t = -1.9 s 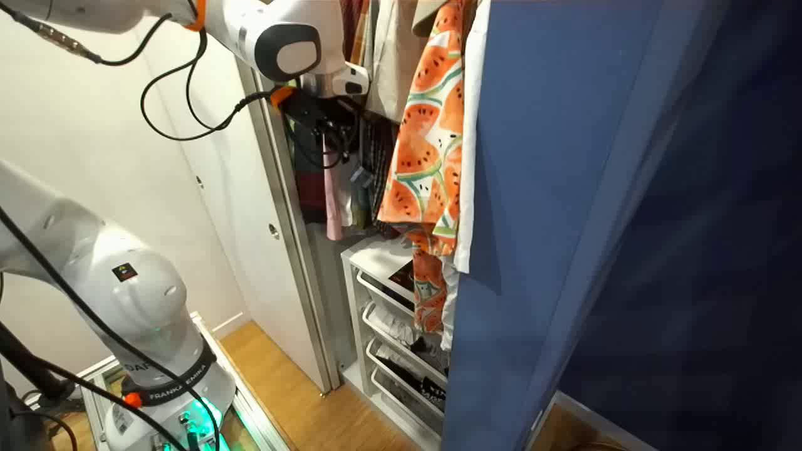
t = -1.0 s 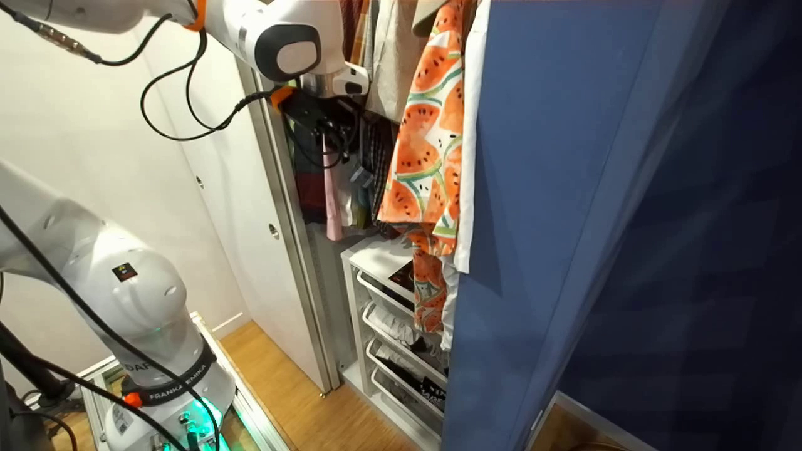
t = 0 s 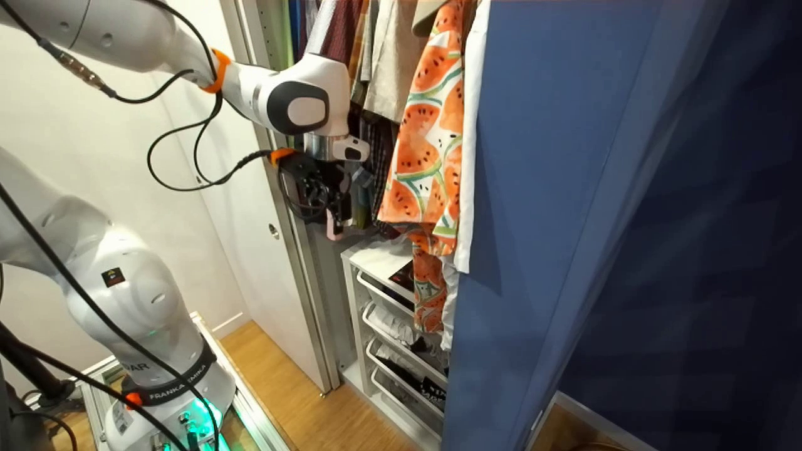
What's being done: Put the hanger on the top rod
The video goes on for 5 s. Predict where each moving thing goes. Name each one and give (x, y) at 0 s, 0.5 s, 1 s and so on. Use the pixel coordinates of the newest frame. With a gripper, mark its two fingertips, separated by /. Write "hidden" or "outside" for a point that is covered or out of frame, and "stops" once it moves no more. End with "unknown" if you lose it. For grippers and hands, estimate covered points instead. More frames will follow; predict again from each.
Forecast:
gripper: (339, 233)/(318, 218) (367, 288)/(347, 275) (372, 288)/(352, 285) (393, 296)/(368, 300) (394, 294)/(369, 298) (415, 322)/(385, 319) (460, 317)/(428, 324) (455, 317)/(424, 324) (461, 330)/(436, 336) (459, 339)/(445, 342) (461, 332)/(455, 333)

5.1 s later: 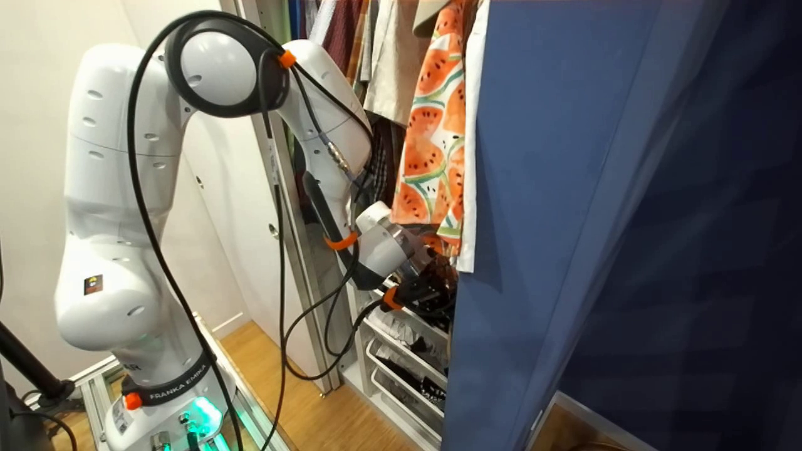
gripper: (462, 328)/(456, 330) (455, 291)/(450, 294) (431, 279)/(426, 283) (418, 281)/(414, 285) (437, 290)/(433, 294) (433, 287)/(418, 296) (421, 288)/(395, 290) (408, 307)/(379, 309) (436, 327)/(405, 333) (452, 338)/(422, 342) (458, 326)/(430, 330)

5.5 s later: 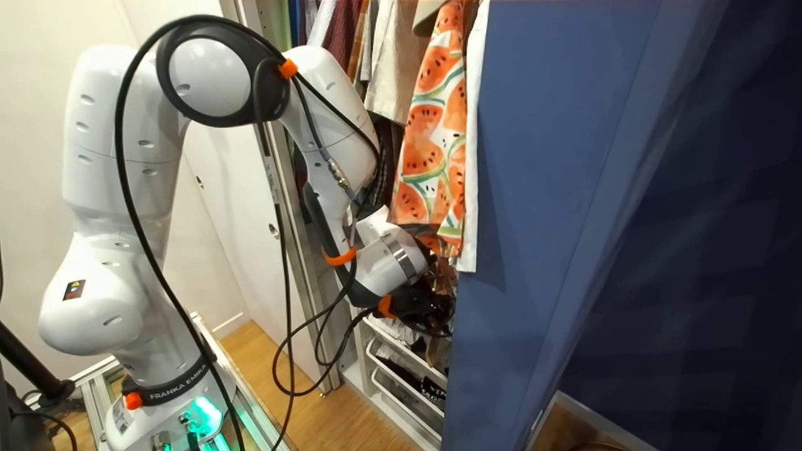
wooden hanger: (449, 316) (440, 296) (409, 276) (407, 264) (405, 252) (403, 240) (401, 234) (400, 224) (397, 210) (394, 205) (392, 205)
gripper: (445, 329)/(432, 331) (438, 306)/(433, 307) (399, 296)/(394, 297) (403, 299)/(399, 301) (395, 270)/(391, 272) (390, 237)/(385, 237) (382, 232)/(378, 233) (379, 225)/(375, 226) (373, 209)/(371, 209) (363, 200)/(361, 200) (368, 207)/(367, 204)

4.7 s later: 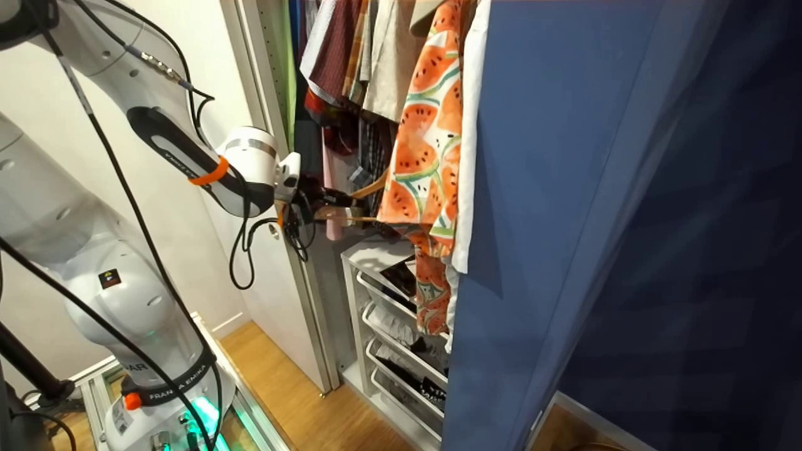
wooden hanger: (392, 205) (392, 204) (394, 198) (394, 192) (394, 189) (395, 188) (398, 170) (396, 131) (396, 84) (397, 76) (397, 55)
gripper: (362, 203)/(360, 202) (370, 203)/(369, 201) (375, 193)/(374, 191) (384, 195)/(383, 192) (387, 185)/(386, 183) (387, 187)/(386, 184) (393, 169)/(392, 166) (404, 123)/(401, 120) (378, 78)/(374, 77) (380, 79)/(376, 78) (378, 55)/(374, 54)

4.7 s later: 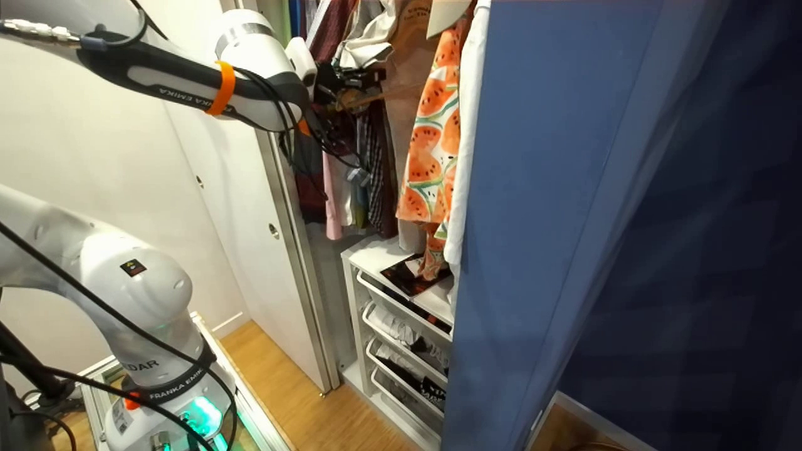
wooden hanger: (399, 75) (396, 37) (397, 15) hidden hidden hidden hidden hidden hidden hidden hidden
gripper: (383, 74)/(379, 73) (377, 28)/(373, 28) (382, 9)/(378, 9) outside outside outside outside outside outside outside outside

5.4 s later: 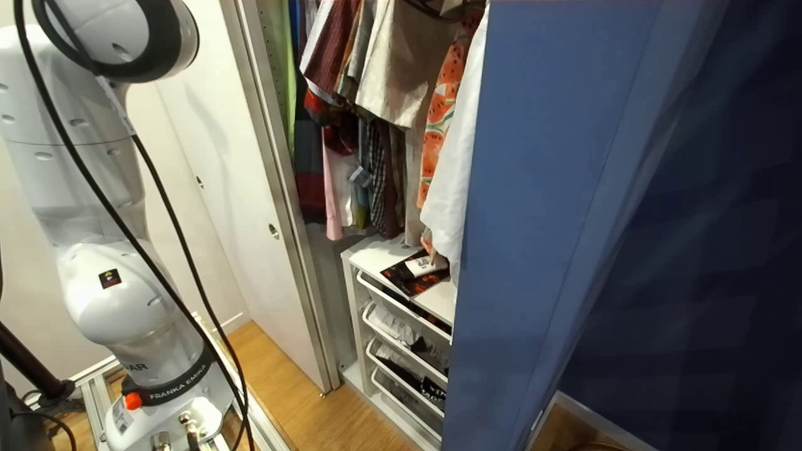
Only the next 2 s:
gripper: outside outside (480, 1)/outside (474, 77)/(442, 75) (440, 134)/(412, 130)

